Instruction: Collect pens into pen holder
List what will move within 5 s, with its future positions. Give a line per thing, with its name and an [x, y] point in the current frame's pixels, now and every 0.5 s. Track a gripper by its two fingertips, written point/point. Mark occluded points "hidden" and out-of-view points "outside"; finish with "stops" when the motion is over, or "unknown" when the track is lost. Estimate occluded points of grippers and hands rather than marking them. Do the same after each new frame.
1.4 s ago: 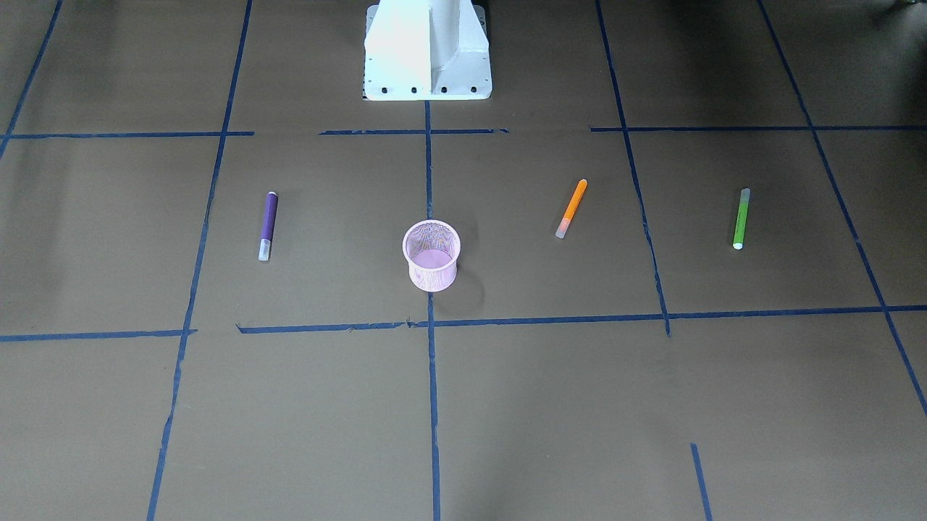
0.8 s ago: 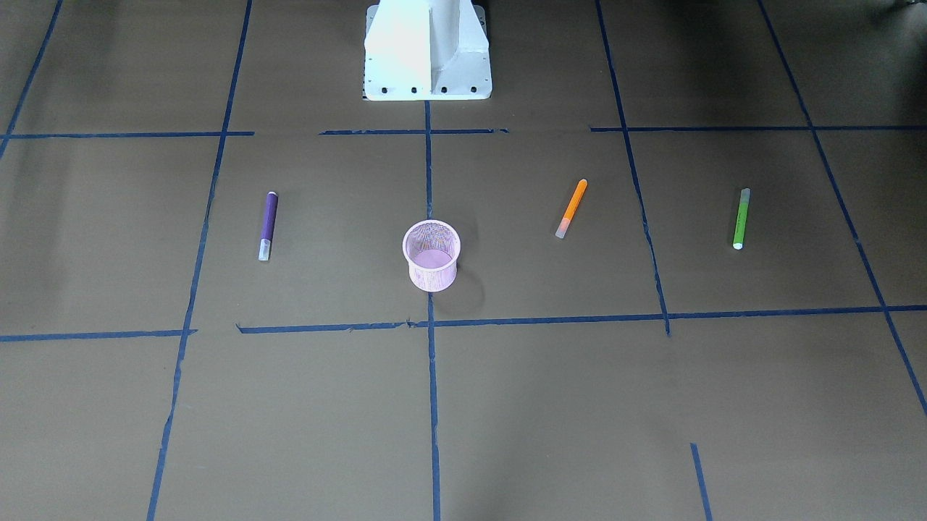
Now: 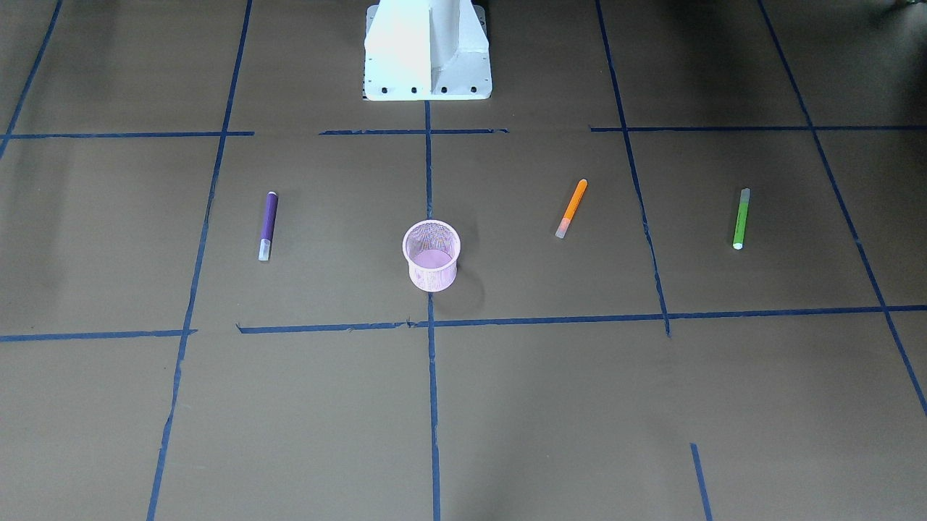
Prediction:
robot's left gripper: outside outside/[925, 192] [885, 234]/[827, 220] [821, 236]/[767, 219] [791, 238]/[740, 220] [791, 256]/[743, 237] [782, 256]/[736, 237] [774, 256]/[729, 236] [774, 248]/[729, 228] stops

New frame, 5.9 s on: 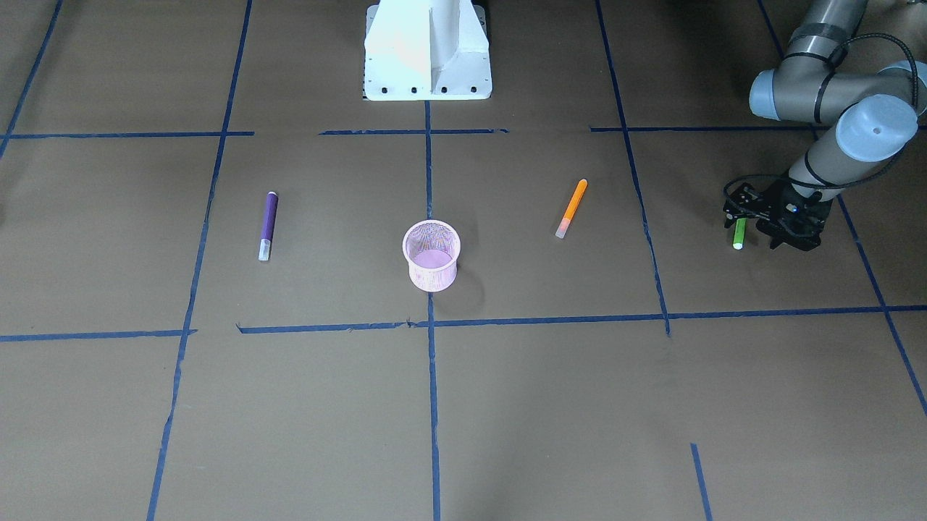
green pen: [742, 219] [751, 221] [754, 221] [754, 220] [732, 220] [653, 222] [572, 225] [487, 233] [441, 243] [427, 253] [427, 254]
robot's left gripper: [772, 246]/[729, 227] [764, 245]/[733, 231] [750, 241]/[743, 237] [745, 239]/[738, 236] [743, 238]/[735, 234] [677, 255]/[667, 250] [560, 239]/[550, 234] [470, 249]/[460, 243] [423, 273]/[413, 266] [414, 278]/[405, 272] [423, 272]/[415, 267]

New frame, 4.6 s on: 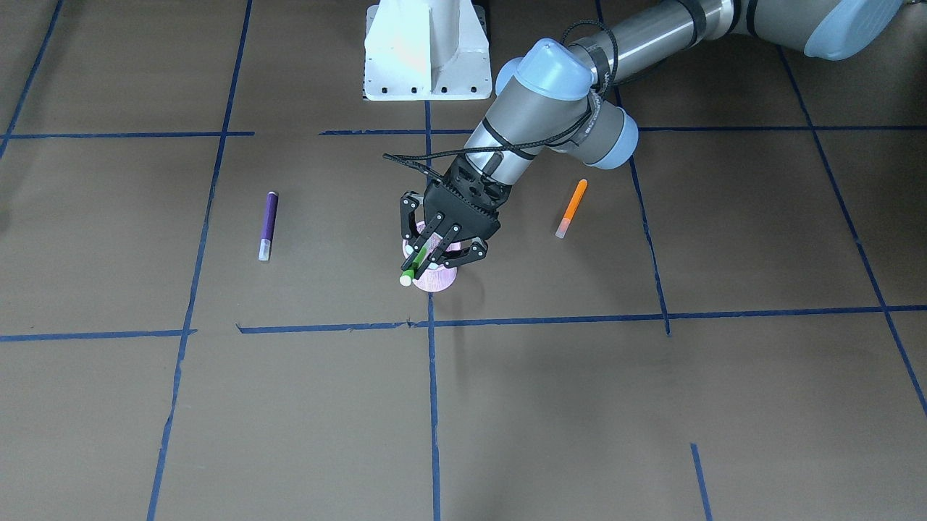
robot's left gripper: [414, 277]/[405, 271] [424, 272]/[416, 266] [424, 272]/[414, 264] [444, 278]/[400, 249] [471, 288]/[419, 260] [521, 290]/[467, 268] [562, 283]/[508, 267] [585, 280]/[533, 266] [601, 271]/[549, 256] [600, 247]/[551, 225] [604, 231]/[558, 204]

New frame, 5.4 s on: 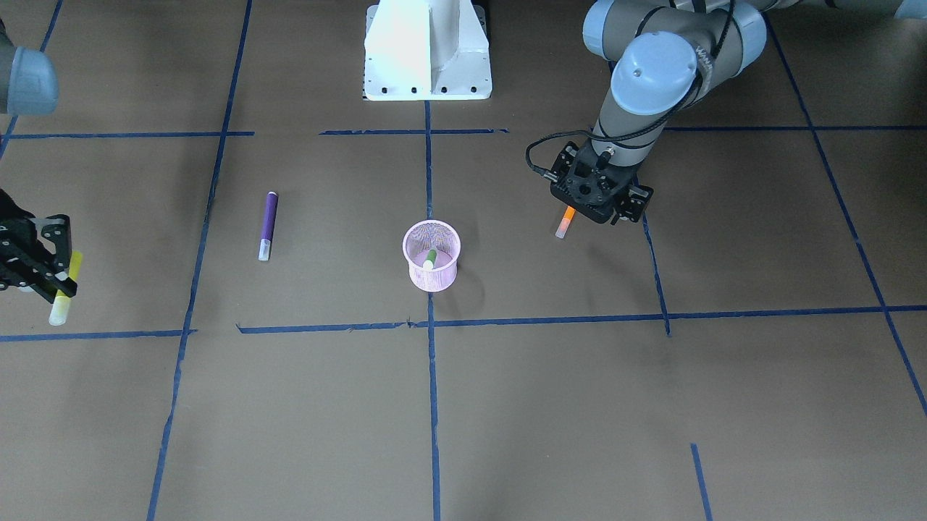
yellow pen: [65, 288] [138, 268] [211, 248] [285, 228] [339, 230] [392, 233] [433, 238] [434, 245] [434, 251] stops
robot's left gripper: [611, 220]/[566, 193] [598, 229]/[557, 201] [600, 242]/[561, 214] [595, 238]/[556, 211] stops
robot's right gripper: [69, 295]/[56, 300] [135, 278]/[122, 283] [205, 255]/[192, 260] [300, 232]/[288, 236] [379, 212]/[368, 217] [421, 220]/[410, 224] [447, 250]/[437, 254] [449, 266]/[439, 270] [449, 265]/[439, 270] [466, 255]/[433, 269] [455, 246]/[395, 268]

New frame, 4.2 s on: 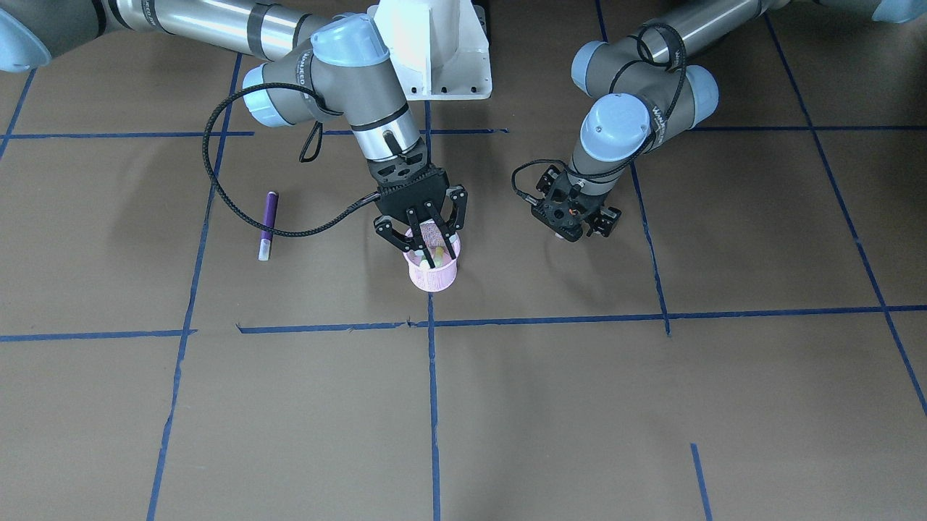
orange pen: [572, 208] [572, 208] [572, 208] [572, 208] [572, 208] [588, 217] [584, 222] [566, 224] [547, 226] [517, 233] [486, 241]
robot's left gripper: [589, 233]/[551, 207] [589, 234]/[551, 207] [588, 233]/[552, 208] [581, 230]/[555, 212] [571, 224]/[565, 219] [584, 232]/[577, 227] [591, 240]/[581, 235] [569, 243]/[558, 239] [545, 247]/[533, 243] [531, 253]/[519, 249] [499, 258]/[487, 254]
robot's right gripper: [453, 262]/[437, 269] [474, 248]/[425, 268] [419, 248]/[356, 269] [334, 265]/[271, 281] [293, 271]/[232, 285] [289, 269]/[229, 281] [286, 254]/[228, 261] [273, 242]/[215, 246] [271, 237]/[216, 239] [294, 241]/[243, 244] [297, 242]/[246, 245]

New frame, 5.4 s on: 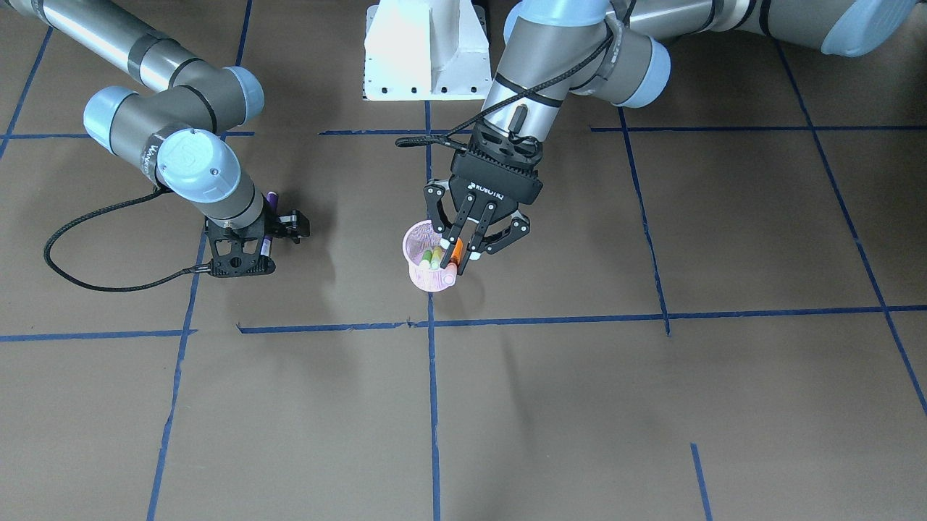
orange pen: [459, 247] [456, 250] [450, 245] [442, 238] [434, 243] [427, 247] stops
robot's left gripper: [457, 272]/[446, 268] [446, 280]/[436, 275] [444, 267]/[435, 263] [437, 257]/[428, 253] [437, 256]/[426, 251] [452, 258]/[408, 237] [463, 260]/[411, 236] [489, 259]/[433, 239] [550, 270]/[490, 253] [657, 282]/[591, 264] [796, 290]/[727, 270]
robot's right gripper: [298, 242]/[248, 245] [298, 242]/[247, 245] [298, 242]/[247, 245] [299, 243]/[248, 246] [299, 243]/[248, 246] [299, 242]/[248, 246] [299, 242]/[248, 245] [298, 243]/[250, 245] [289, 246]/[260, 247] [278, 247]/[268, 247] [277, 255]/[267, 255]

